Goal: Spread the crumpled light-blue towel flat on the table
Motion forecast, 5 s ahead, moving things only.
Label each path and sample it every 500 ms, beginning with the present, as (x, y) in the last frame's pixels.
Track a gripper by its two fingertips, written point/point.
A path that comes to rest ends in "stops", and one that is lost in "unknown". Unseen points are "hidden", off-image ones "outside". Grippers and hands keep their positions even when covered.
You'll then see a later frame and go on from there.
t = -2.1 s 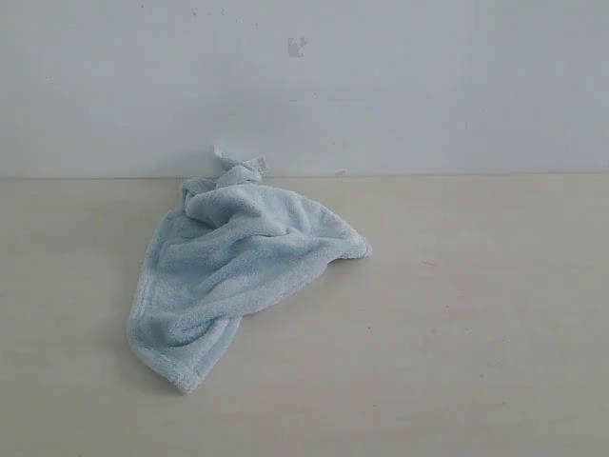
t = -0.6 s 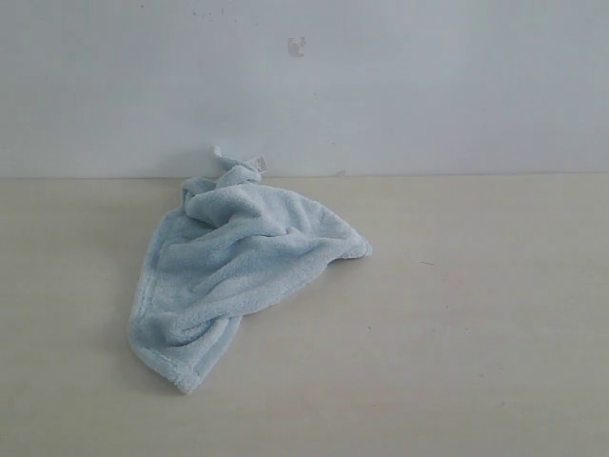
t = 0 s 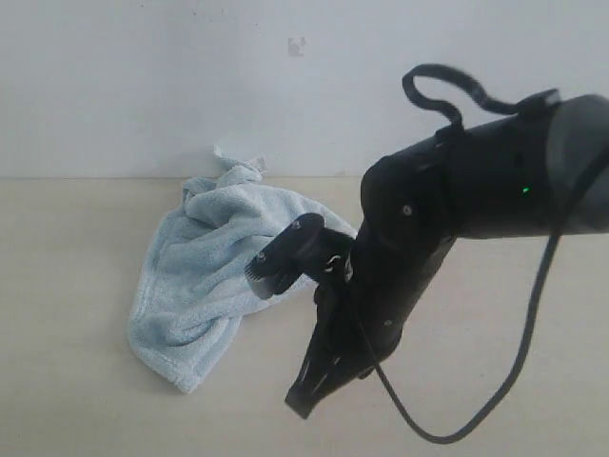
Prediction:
light-blue towel: (231, 268) (231, 268) (231, 268) (231, 268) (231, 268) (230, 256) (217, 238) (196, 268) (186, 279) (175, 285) (173, 286)
robot's left gripper: outside outside outside (97, 240)/(100, 241) (174, 354)/(180, 364) (182, 361)/(185, 366) (73, 112)/(79, 116) (146, 246)/(150, 251) (45, 267)/(50, 270) outside outside/(51, 273)
robot's right gripper: (329, 380)/(329, 380) (324, 357)/(324, 357) (396, 292)/(396, 292) (407, 300)/(407, 300) (410, 303)/(410, 303) (410, 303)/(410, 303) (409, 305)/(409, 305) (312, 326)/(313, 326) (322, 318)/(323, 318) (361, 308)/(362, 308) (362, 308)/(362, 308)

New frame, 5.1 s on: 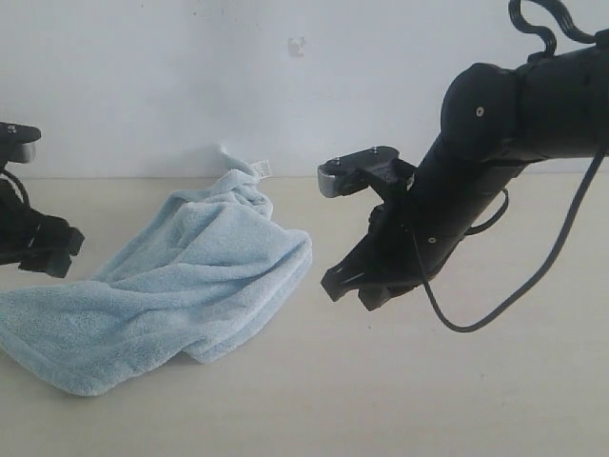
light-blue towel: (173, 287) (174, 281) (174, 275) (157, 270) (133, 284) (147, 320) (174, 343) (195, 358) stops
robot's left gripper: outside/(64, 269) (45, 349)/(105, 354) (118, 344)/(150, 364) (66, 233)/(70, 235) outside (52, 439)/(56, 440) outside outside outside outside outside
robot's right gripper: (361, 307)/(361, 307) (355, 307)/(355, 307) (353, 304)/(353, 304) (372, 304)/(372, 304) (369, 303)/(370, 303) (330, 286)/(330, 286) (250, 203)/(290, 202) (195, 212)/(230, 221) (219, 227)/(220, 227) (244, 212)/(245, 212) (270, 233)/(270, 233)

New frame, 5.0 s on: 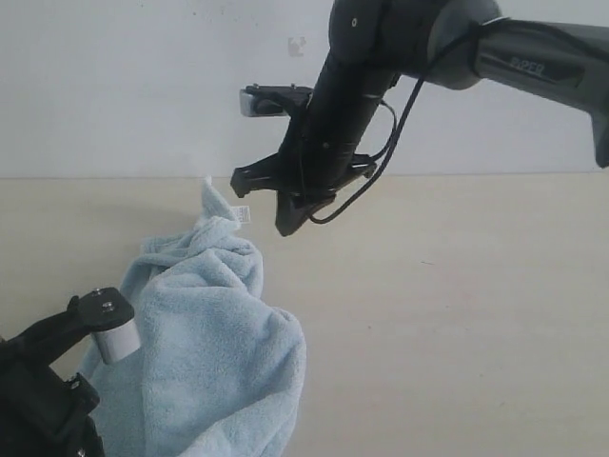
light-blue towel: (197, 358) (201, 358) (202, 358) (191, 352) (262, 369) (357, 394) stops
robot's left gripper: outside outside outside (110, 408)/(113, 411) outside (25, 395)/(36, 412) (24, 286)/(76, 326) (66, 364)/(94, 379) (99, 404)/(121, 422) (90, 389)/(111, 408) (52, 387)/(90, 406)
robot's right gripper: (270, 233)/(270, 233) (196, 206)/(238, 209) (188, 234)/(193, 234) (266, 223)/(269, 222) (451, 228)/(454, 225) (534, 351)/(549, 338) (490, 307)/(538, 279) (497, 312)/(548, 324) (523, 307)/(579, 309) (539, 296)/(596, 296) (551, 323)/outside

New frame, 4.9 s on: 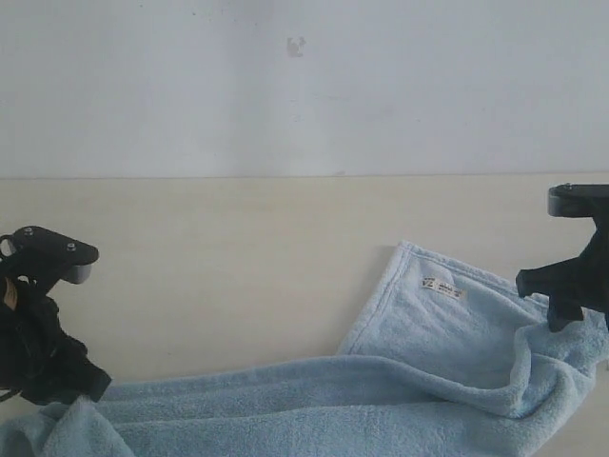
robot's left gripper: (43, 376)/(81, 394) (64, 444)/outside outside outside outside outside outside (46, 376)/(84, 401) (57, 419)/(64, 425) (43, 374)/(47, 377) (16, 386)/(66, 417)
robot's right gripper: (552, 325)/outside (545, 321)/(604, 325) (539, 316)/(597, 323) (532, 310)/(590, 318) (528, 309)/(586, 320) (526, 305)/(583, 316) (525, 304)/(581, 316) (525, 304)/(581, 315) (525, 308)/(582, 318) (543, 314)/(602, 317) (560, 314)/outside

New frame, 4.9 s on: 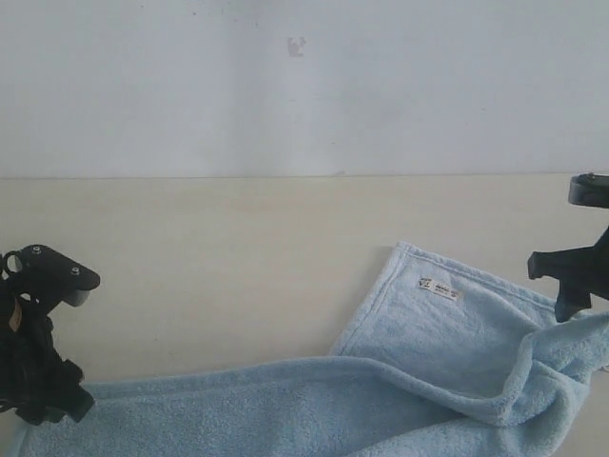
light-blue towel: (354, 400) (354, 400) (351, 400) (351, 400) (351, 400) (351, 400) (351, 400) (342, 397) stops
robot's left gripper: (13, 381)/(64, 413) (25, 397)/(64, 421) (40, 411)/(44, 413) (23, 392)/(47, 405) (28, 370)/(75, 395) (17, 377)/(63, 398) (27, 391)/(71, 410) (46, 397)/(51, 399) (69, 369)/(74, 370) stops
robot's right gripper: (560, 315)/outside (555, 308)/outside (554, 308)/outside (551, 308)/outside (541, 309)/(599, 319) (541, 309)/(599, 318) (542, 313)/(601, 323) (543, 315)/(602, 324) (565, 316)/outside (558, 320)/outside (559, 319)/outside

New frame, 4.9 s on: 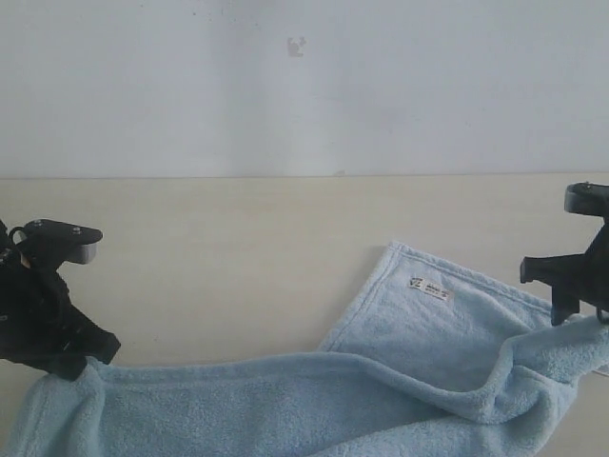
light-blue towel: (340, 395) (340, 395) (340, 395) (341, 395) (321, 334) (296, 257) (285, 297) (289, 364) (296, 359) (303, 355) (303, 357)
robot's left gripper: (72, 369)/(77, 371) (73, 370)/(78, 372) (76, 370)/(81, 371) (91, 371)/(96, 372) (92, 371)/(97, 372) (30, 171)/(36, 173) outside (27, 157)/(34, 160) (100, 225)/(104, 227) (53, 166)/(112, 182) (47, 241)/(53, 241)
robot's right gripper: (556, 317)/outside (586, 326)/(587, 326) outside outside outside outside outside outside outside (597, 208)/outside (569, 220)/(572, 220)

